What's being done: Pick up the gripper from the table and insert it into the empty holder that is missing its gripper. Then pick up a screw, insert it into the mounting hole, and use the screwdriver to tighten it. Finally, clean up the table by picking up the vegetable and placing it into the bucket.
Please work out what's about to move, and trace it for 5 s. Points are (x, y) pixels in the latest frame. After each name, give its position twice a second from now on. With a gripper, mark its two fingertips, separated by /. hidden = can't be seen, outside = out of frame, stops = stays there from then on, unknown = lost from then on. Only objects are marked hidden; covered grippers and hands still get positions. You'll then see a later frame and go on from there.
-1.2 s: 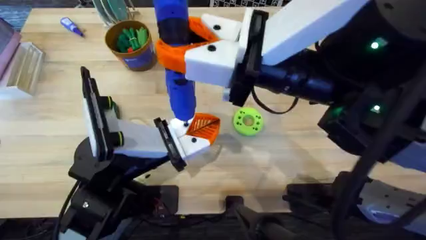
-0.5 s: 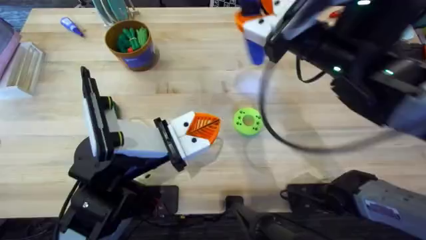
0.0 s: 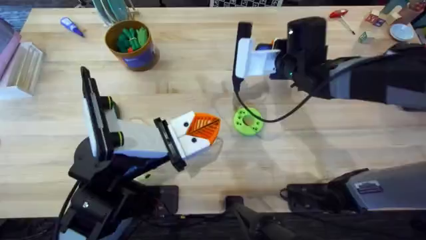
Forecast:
left gripper: (220, 119)/(220, 121) (220, 119)/(220, 121) (210, 110)/(221, 121) (201, 102)/(222, 121) (193, 93)/(216, 113) (188, 85)/(200, 93) (118, 115)/(169, 95) (95, 133)/(138, 100) (84, 128)/(125, 94) (84, 120)/(129, 102) (99, 118)/(130, 108)
right gripper: (264, 57)/(268, 44) (266, 77)/(266, 41) (256, 69)/(266, 35) (247, 60)/(267, 30) (241, 55)/(267, 27) stops

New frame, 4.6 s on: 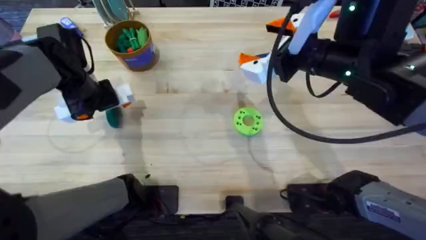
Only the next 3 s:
dark green toy cucumber: (113, 114) (113, 114) (104, 107) (90, 46) (118, 37) (121, 40) (118, 40)
left gripper: (85, 119)/(130, 104) (102, 118)/(130, 109) (97, 107)/(115, 103) (81, 43)/(98, 39) (110, 35)/(124, 29) (108, 38)/(131, 26) (101, 38)/(135, 17)

